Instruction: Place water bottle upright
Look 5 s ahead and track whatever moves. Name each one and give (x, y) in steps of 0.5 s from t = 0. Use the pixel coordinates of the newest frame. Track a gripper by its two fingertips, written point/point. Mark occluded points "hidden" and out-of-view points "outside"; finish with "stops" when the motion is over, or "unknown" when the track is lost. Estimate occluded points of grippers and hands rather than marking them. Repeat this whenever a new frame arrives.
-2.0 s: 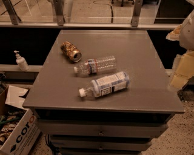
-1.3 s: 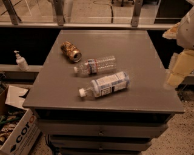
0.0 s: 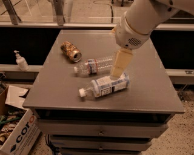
clear water bottle with red and blue label: (96, 66) (96, 66) (96, 66) (96, 66) (96, 66) (96, 66) (96, 66) (95, 64) (95, 61) (92, 57) (90, 53)
robot gripper with yellow fingers: (114, 78)/(111, 33) (111, 74)/(110, 31) (109, 71)/(109, 30) (105, 70)/(105, 33) (103, 72)/(103, 38) (101, 74)/(101, 42) (100, 76)/(99, 47) (99, 72)/(98, 56) (99, 69)/(98, 55) (95, 65)/(96, 52) (92, 61)/(94, 49)

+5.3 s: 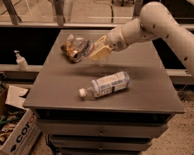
clear water bottle with red and blue label: (89, 51) (87, 49) (90, 48) (91, 48) (92, 48) (94, 51) (95, 52) (96, 52) (96, 52) (102, 50) (104, 49)
robot gripper with yellow fingers: (89, 58)/(92, 47) (87, 57)/(91, 46) (89, 57)/(93, 46) (90, 58)/(94, 47) (90, 58)/(95, 48) (91, 61)/(97, 50) (92, 62)/(98, 51) (93, 62)/(99, 51) (93, 62)/(99, 51) (97, 64)/(104, 54) (102, 69)/(110, 52)

